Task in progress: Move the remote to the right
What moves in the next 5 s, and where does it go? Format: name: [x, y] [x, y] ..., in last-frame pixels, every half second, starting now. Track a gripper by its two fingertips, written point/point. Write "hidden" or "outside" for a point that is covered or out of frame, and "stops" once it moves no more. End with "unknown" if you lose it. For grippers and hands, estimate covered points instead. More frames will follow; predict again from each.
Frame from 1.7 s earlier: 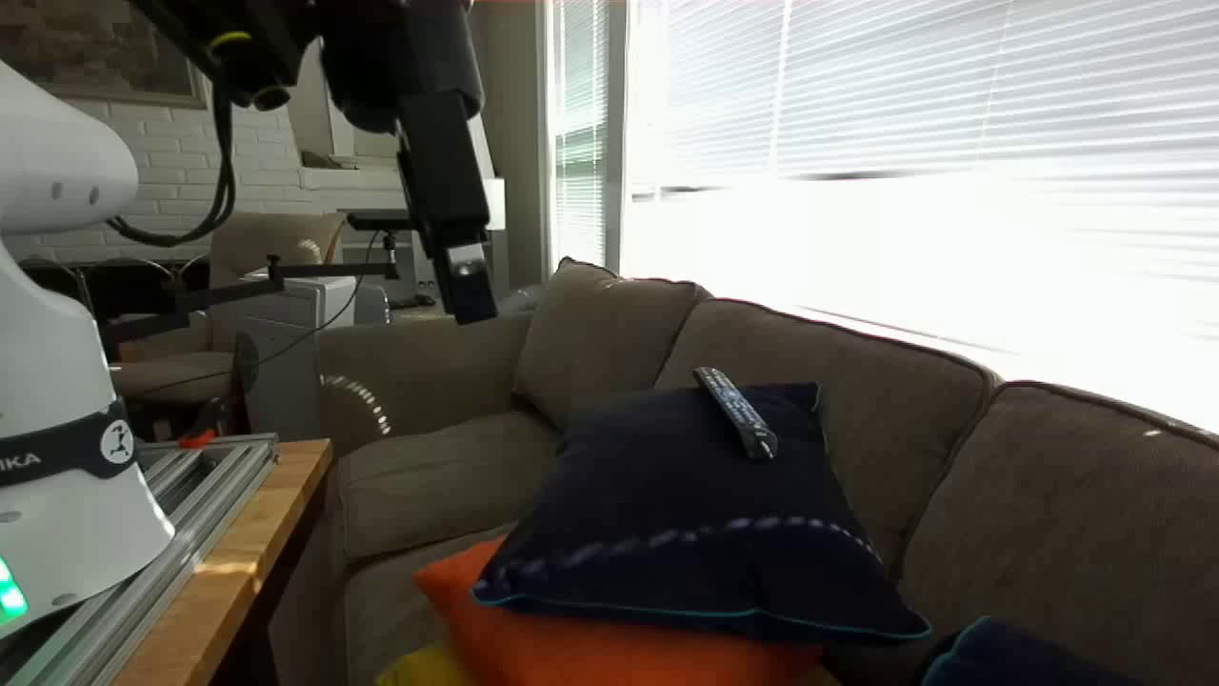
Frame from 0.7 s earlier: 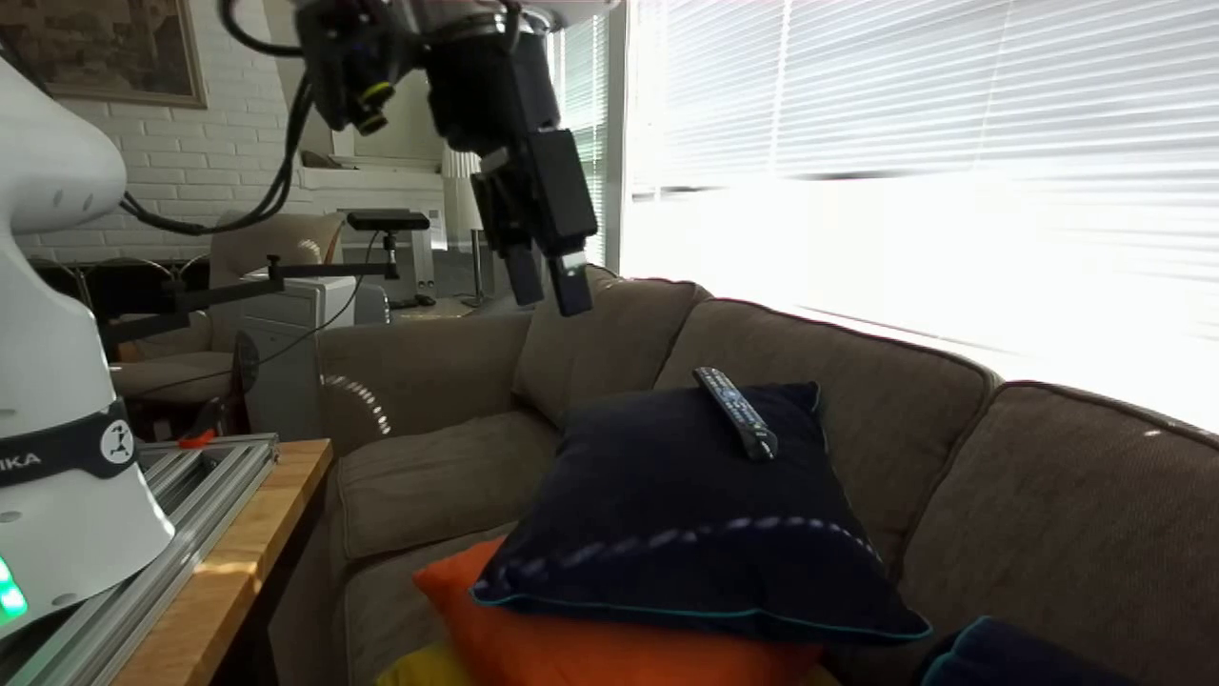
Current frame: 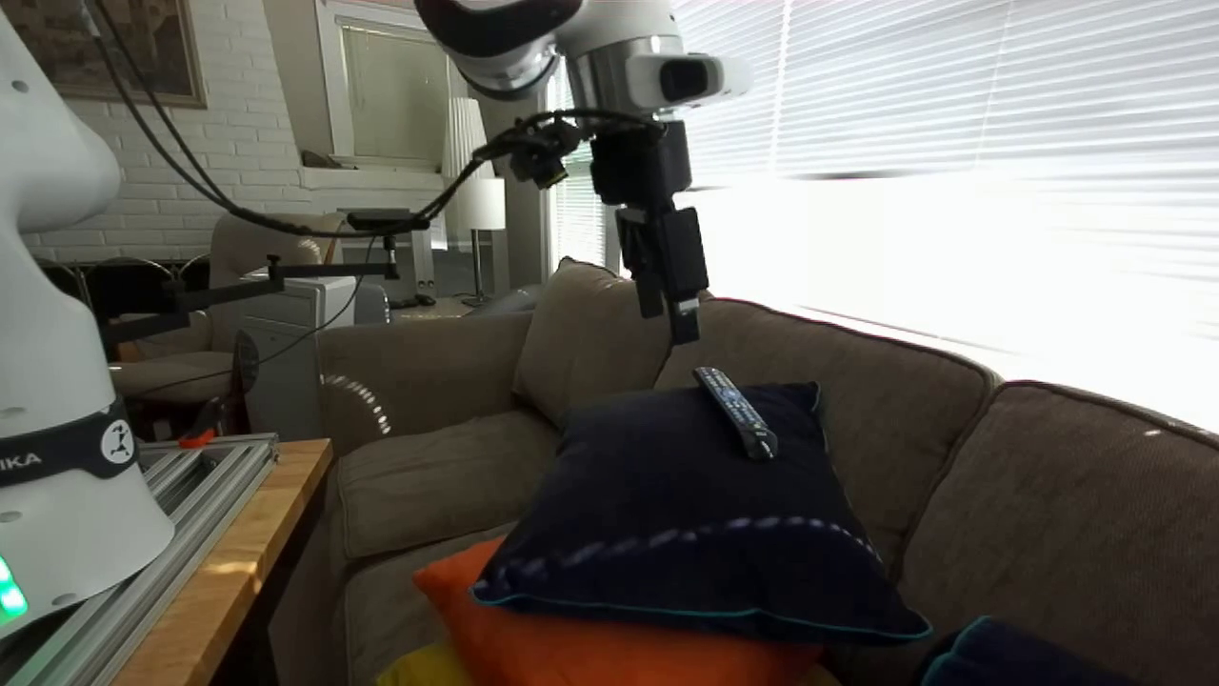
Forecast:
black remote control: [735, 412] [735, 412] [735, 412] [735, 412] [735, 412] [738, 412] [740, 412] [740, 413] [752, 401] [788, 375] [889, 351]
gripper: [688, 340]/[656, 317] [684, 367]/[658, 338] [705, 351]/[667, 323] [754, 341]/[692, 323] [779, 374]/[710, 363] [773, 381]/[707, 378] [768, 386]/[704, 386] [760, 397]/[698, 398] [749, 404]/[712, 405] [799, 364]/[761, 365] [930, 328]/[875, 331]

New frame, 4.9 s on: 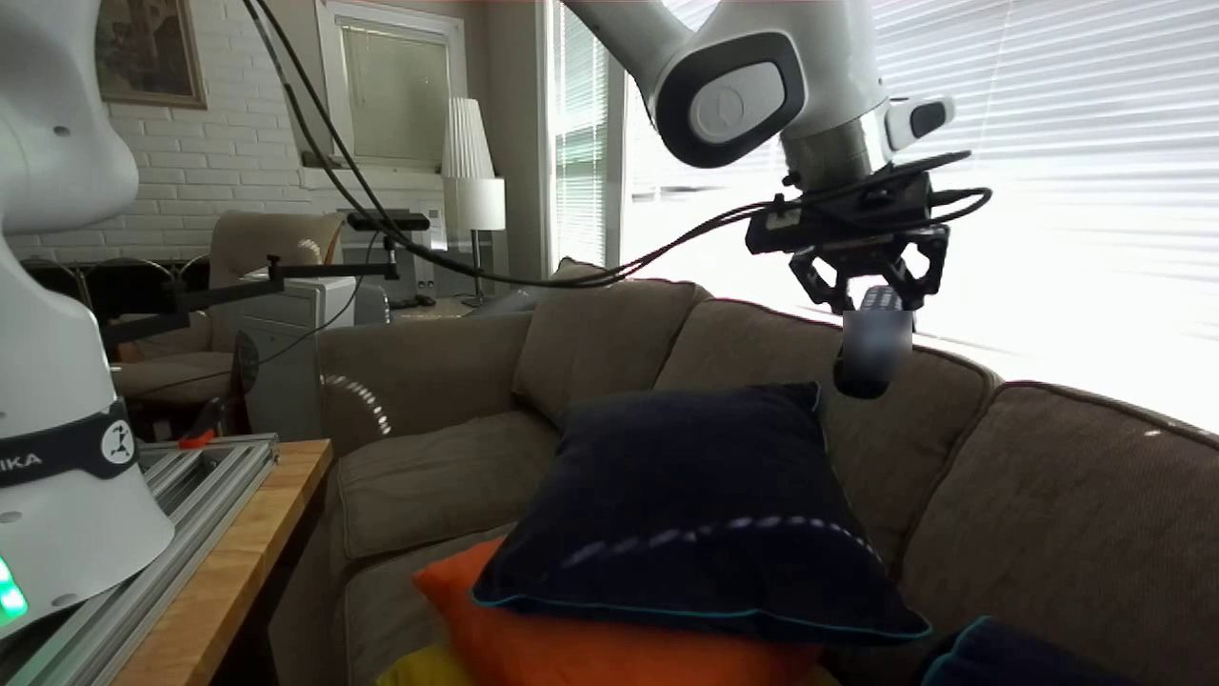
black remote control: [874, 341] [983, 420] [1077, 487] [1071, 478] [1066, 470] [1087, 501] [1115, 542] [1144, 588] [1139, 631] [1160, 651] [1182, 663]
gripper: [908, 327]/[857, 330] [1094, 385]/[1007, 383] [1178, 501]/[1083, 477] [1125, 475]/[1055, 453] [1127, 474]/[1057, 452] [1161, 512]/[1086, 485] [1184, 558]/[1101, 524] outside/[1136, 557] [1208, 634]/[1113, 602] outside/[1133, 624] outside/[1166, 645]

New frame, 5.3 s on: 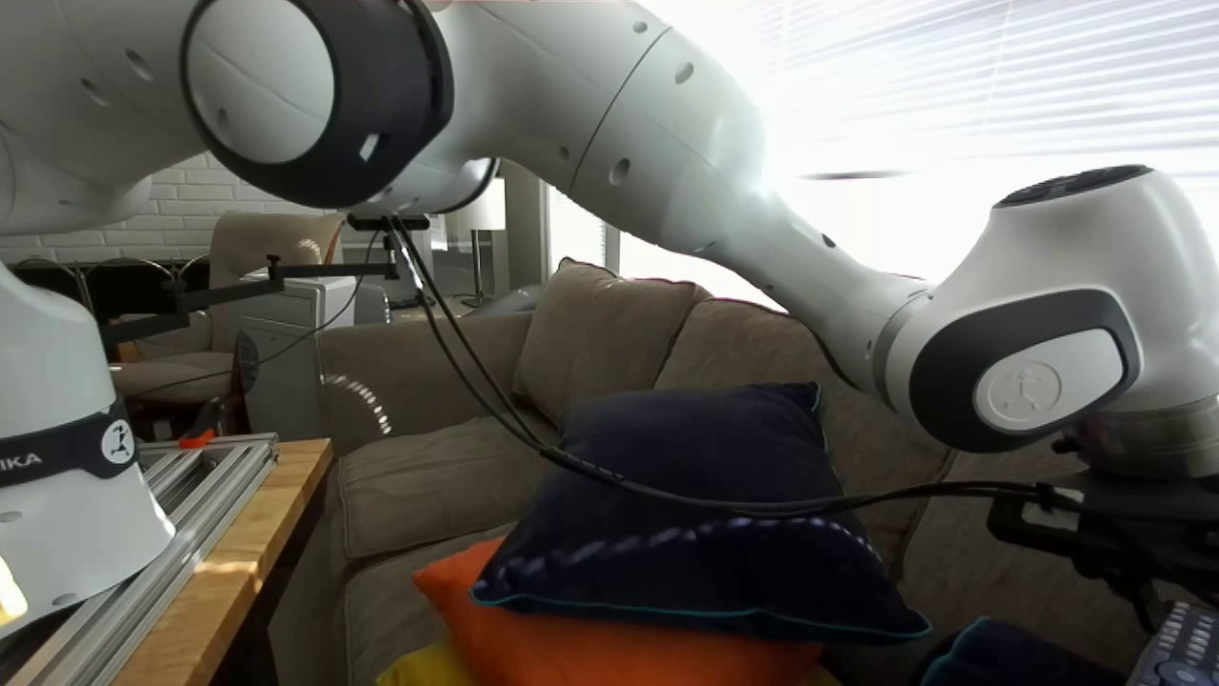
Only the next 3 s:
gripper: outside/[1162, 630] outside/[1200, 592] outside [1216, 380]/[1092, 367] [1055, 332]/[967, 315] [996, 331]/[921, 310] [904, 348]/[849, 321]

